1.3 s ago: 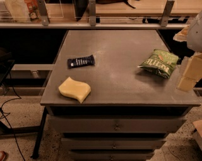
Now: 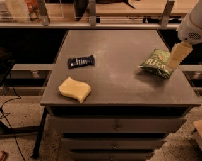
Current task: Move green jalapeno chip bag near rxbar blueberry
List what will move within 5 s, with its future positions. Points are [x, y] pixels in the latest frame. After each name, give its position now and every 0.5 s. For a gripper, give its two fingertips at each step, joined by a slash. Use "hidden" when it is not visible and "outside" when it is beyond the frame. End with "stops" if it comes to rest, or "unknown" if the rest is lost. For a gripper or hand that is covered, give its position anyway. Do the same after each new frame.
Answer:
green jalapeno chip bag: [160, 64] [159, 61] [157, 58] [156, 57] [155, 57] [154, 57] [153, 53] [143, 44] [131, 36] [120, 31] [111, 30]
robot gripper: [169, 69]/[177, 30] [165, 70]/[173, 37] [161, 71]/[168, 45] [159, 71]/[164, 51] [158, 68]/[162, 56] [157, 63]/[159, 57] [155, 56]/[157, 50] [148, 45]/[150, 39] [137, 37]/[139, 31] [126, 31]/[128, 25] [118, 30]/[120, 23]

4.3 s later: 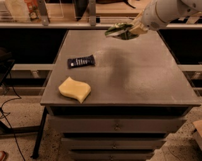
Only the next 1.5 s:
green jalapeno chip bag: [122, 31] [114, 30] [110, 40] [109, 55]
robot gripper: [129, 31]/[131, 25] [121, 30]/[123, 24] [118, 35]/[121, 18] [118, 44]/[123, 9]

